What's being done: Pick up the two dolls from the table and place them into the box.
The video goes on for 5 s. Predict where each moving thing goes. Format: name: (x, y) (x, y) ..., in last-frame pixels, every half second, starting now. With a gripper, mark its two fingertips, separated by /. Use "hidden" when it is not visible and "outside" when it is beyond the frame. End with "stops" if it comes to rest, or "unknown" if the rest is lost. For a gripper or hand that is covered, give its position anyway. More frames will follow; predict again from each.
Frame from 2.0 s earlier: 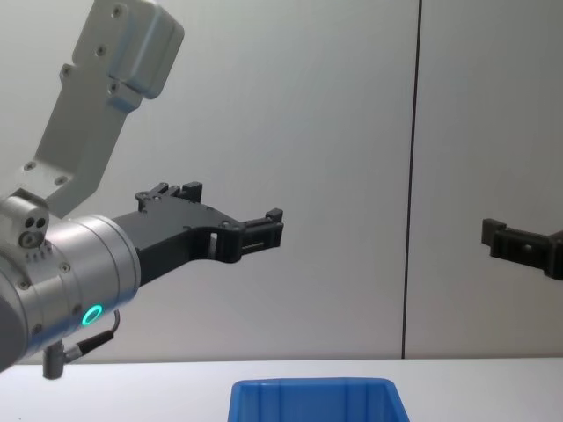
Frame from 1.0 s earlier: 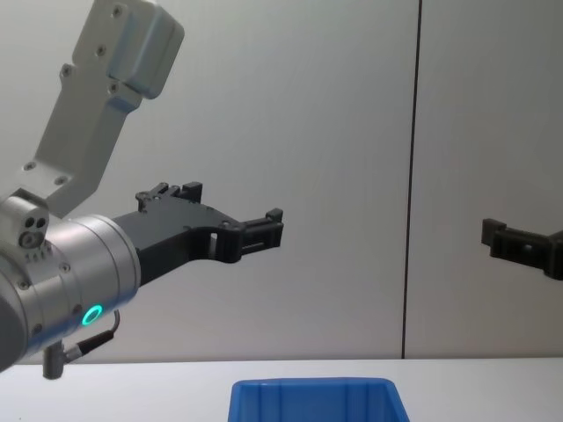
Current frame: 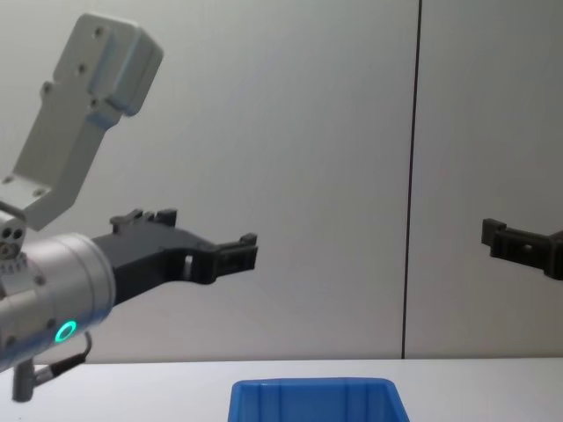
robot's left gripper: (167, 219)/(241, 244) (138, 274)/(211, 295) (128, 338)/(198, 357) (127, 385)/(195, 405) (122, 420)/outside outside outside outside outside outside (162, 352)/(176, 358)

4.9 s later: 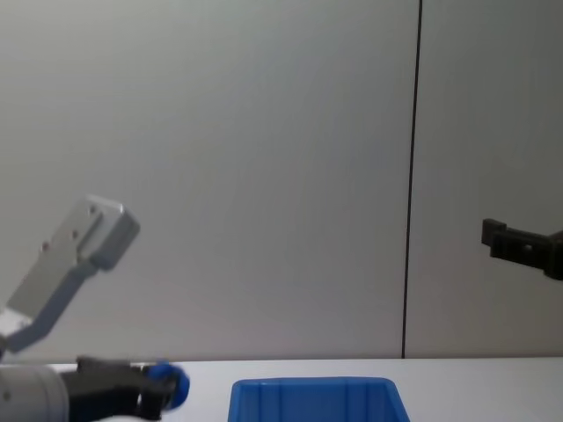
blue toy: (167, 386) (218, 308) hidden hidden hidden hidden hidden hidden hidden hidden hidden
robot's left gripper: (154, 372)/(168, 378) (206, 294)/(219, 299) (265, 271)/(286, 281) (295, 276)/(341, 298) (257, 266)/(314, 294) (212, 257)/(271, 286) (197, 253)/(257, 283) (193, 252)/(253, 282) stops
robot's right gripper: (490, 233)/outside (490, 233)/outside (490, 233)/outside (490, 233)/outside (490, 233)/outside (490, 233)/outside (503, 251)/outside (540, 312)/outside (560, 379)/outside outside outside

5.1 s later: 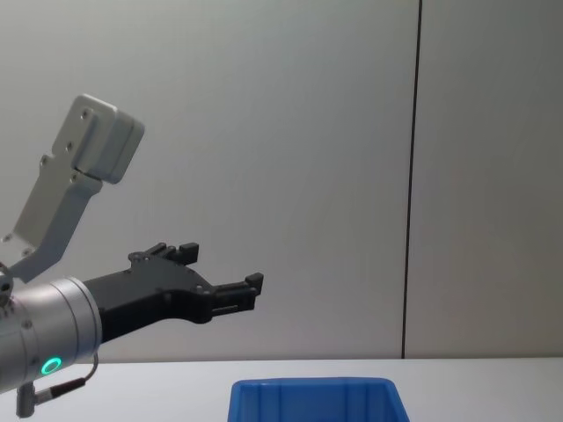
pink animal toy: hidden hidden hidden hidden hidden (532, 393) (480, 339) (428, 286) hidden hidden hidden
robot's right gripper: outside outside outside outside outside (541, 416)/outside (489, 343)/(517, 337) (415, 309)/(440, 301) (326, 320)/(363, 303) (273, 351)/(331, 320) (308, 355)/(369, 327)

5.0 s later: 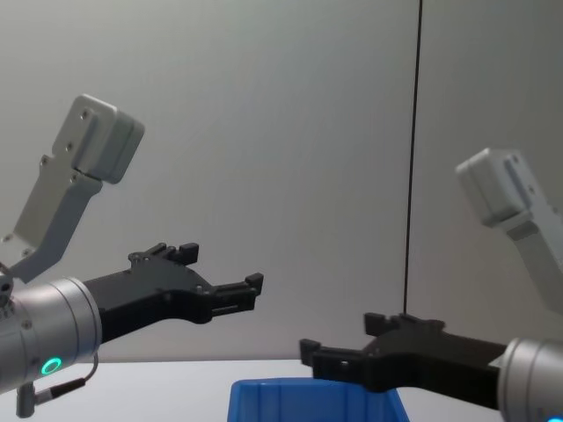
robot's right gripper: (308, 355)/(369, 327) (369, 362)/(438, 338) (437, 394)/(515, 373) outside outside outside outside outside outside outside outside

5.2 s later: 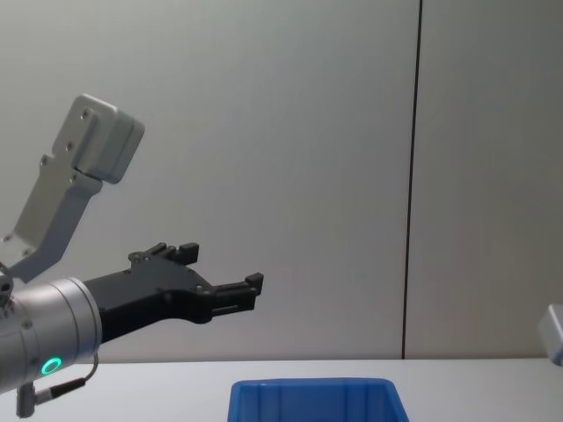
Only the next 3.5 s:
brown lion toy: hidden (469, 405) (430, 354) hidden hidden hidden hidden hidden
robot's right gripper: outside outside (419, 361)/(448, 356) (344, 305)/(377, 296) (270, 307)/(333, 285) (288, 283)/(355, 260) (327, 267)/(397, 245) (348, 263)/(420, 241)

